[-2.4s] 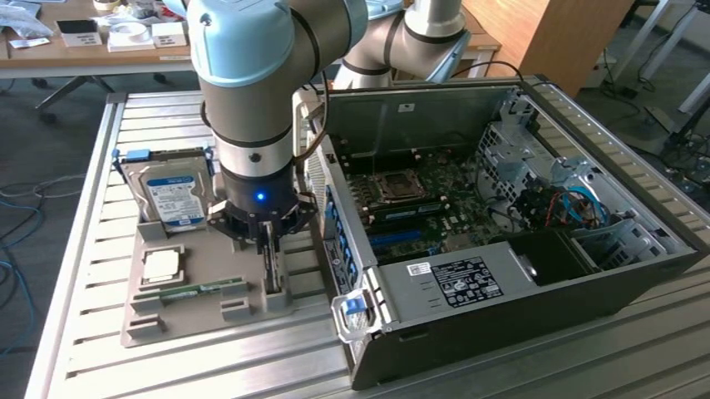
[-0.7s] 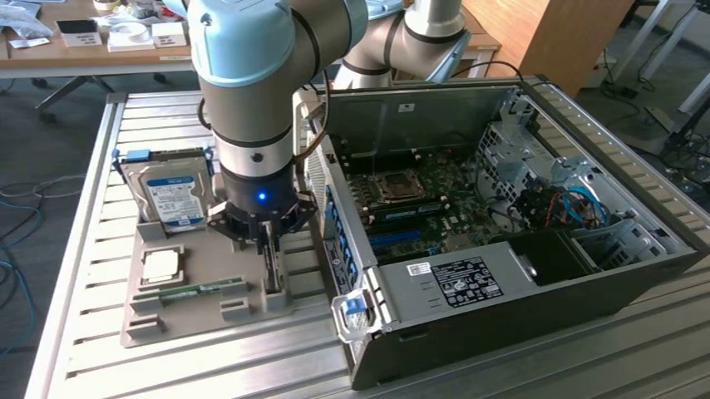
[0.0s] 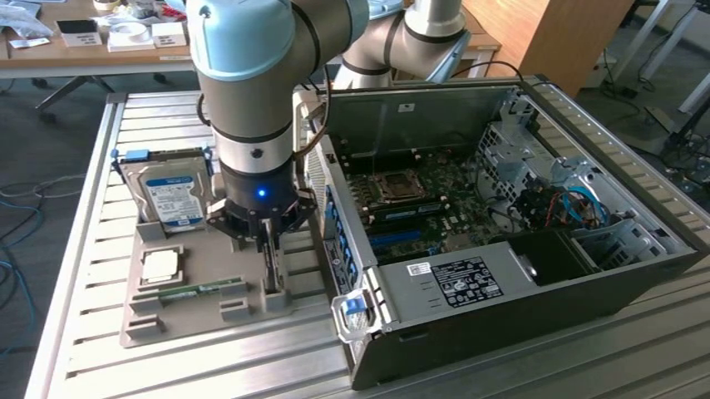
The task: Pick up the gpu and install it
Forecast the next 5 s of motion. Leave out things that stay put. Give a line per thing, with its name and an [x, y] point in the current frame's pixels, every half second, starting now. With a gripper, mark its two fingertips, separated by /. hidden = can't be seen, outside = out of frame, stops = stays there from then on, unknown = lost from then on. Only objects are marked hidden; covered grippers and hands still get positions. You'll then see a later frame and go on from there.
graphics card: [270, 253] [270, 247] [269, 241] [268, 234] [267, 226] [267, 217] [266, 210] [265, 203] [264, 196] [264, 188] [263, 180]
gripper: [274, 245]/[262, 247] [274, 240]/[261, 242] [273, 233]/[260, 235] [273, 226]/[260, 227] [272, 217]/[259, 219] [272, 209]/[258, 211] [271, 202]/[257, 204] [271, 194]/[256, 196] [270, 188]/[255, 190] [270, 181]/[254, 182] [269, 172]/[253, 174]

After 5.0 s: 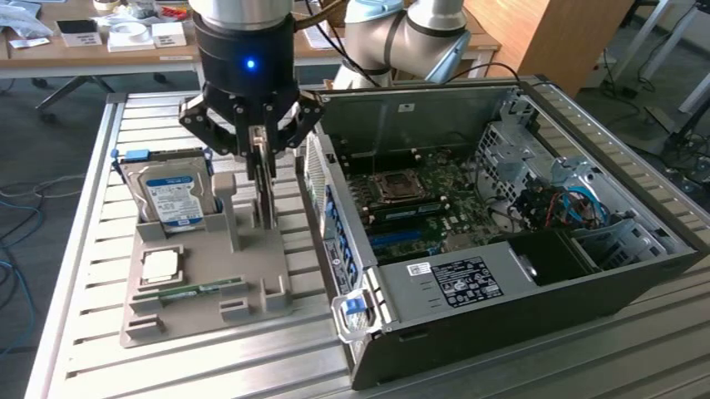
graphics card: [263, 180] [262, 172] [262, 167] [262, 163] [262, 163] [261, 161] [261, 158] [261, 158] [266, 157] [274, 156] [284, 154]
gripper: [269, 172]/[253, 174] [268, 165]/[252, 167] [268, 161]/[252, 162] [267, 158]/[251, 159] [267, 157]/[251, 159] [267, 155]/[251, 157] [267, 154]/[251, 155] [267, 154]/[251, 155] [271, 153]/[255, 155] [279, 152]/[263, 153] [289, 150]/[273, 152]

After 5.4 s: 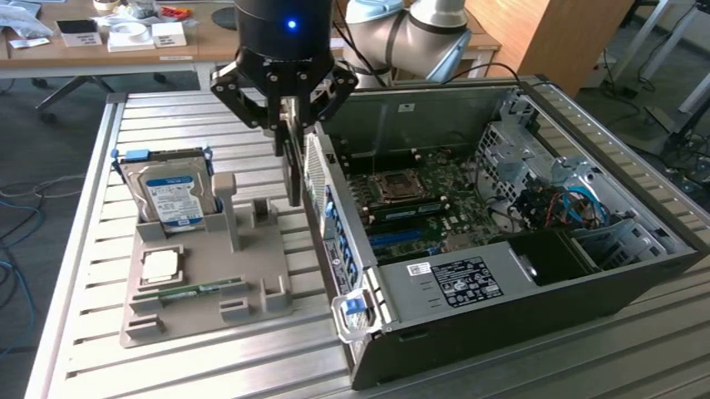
graphics card: [292, 153] [303, 151] [314, 149] [326, 148] [336, 146] [346, 144] [357, 142] [371, 140] [384, 138] [398, 136] [412, 134]
gripper: [297, 149]/[281, 151] [308, 148]/[293, 149] [317, 146]/[302, 148] [327, 145]/[312, 146] [338, 143]/[323, 144] [348, 140]/[333, 141] [359, 137]/[345, 139] [373, 135]/[359, 136] [387, 133]/[374, 135] [402, 132]/[389, 133] [416, 130]/[403, 131]

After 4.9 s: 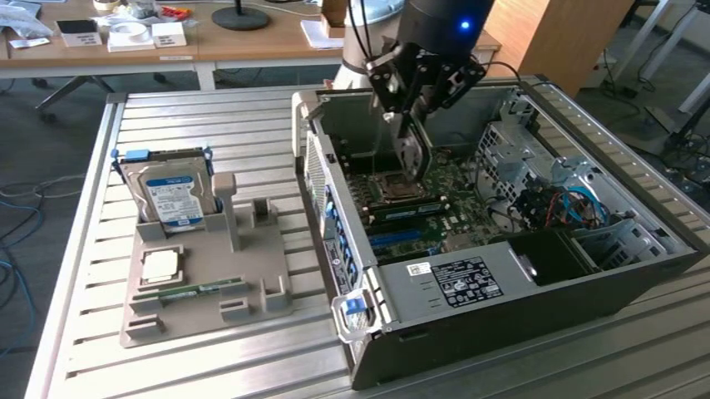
graphics card: [409, 134] [422, 132] [435, 130] [447, 128] [460, 127] [474, 125] [482, 123] [488, 121] [495, 120] [499, 120] [503, 120]
gripper: [413, 130]/[400, 132] [426, 129]/[414, 130] [439, 128]/[426, 129] [452, 126]/[440, 127] [466, 125]/[454, 126] [479, 123]/[468, 124] [490, 122]/[479, 122] [500, 120]/[489, 121] [502, 120]/[491, 121] stops

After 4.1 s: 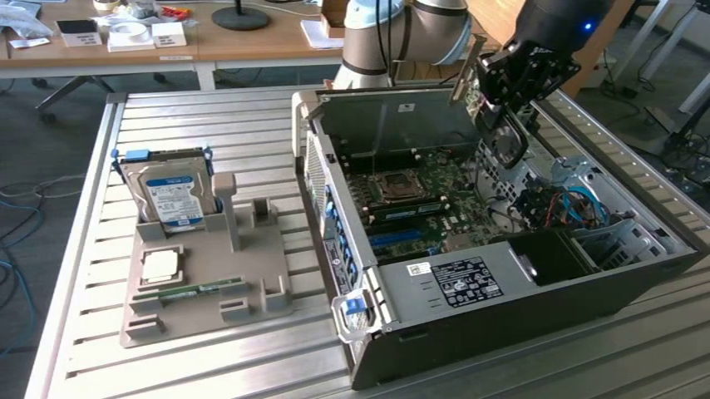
graphics card: [496, 120] [500, 120] [504, 120] [508, 120] [512, 121] [515, 122] [516, 124] [516, 126] [516, 130] [515, 133] [515, 136]
gripper: [502, 120]/[492, 121] [505, 122]/[494, 123] [508, 123]/[497, 123] [515, 122]/[505, 123] [521, 121]/[511, 122] [522, 122]/[512, 123] [524, 124]/[514, 125] [522, 128]/[512, 129] [524, 130]/[514, 131] [524, 133]/[514, 134] [523, 137]/[513, 138]

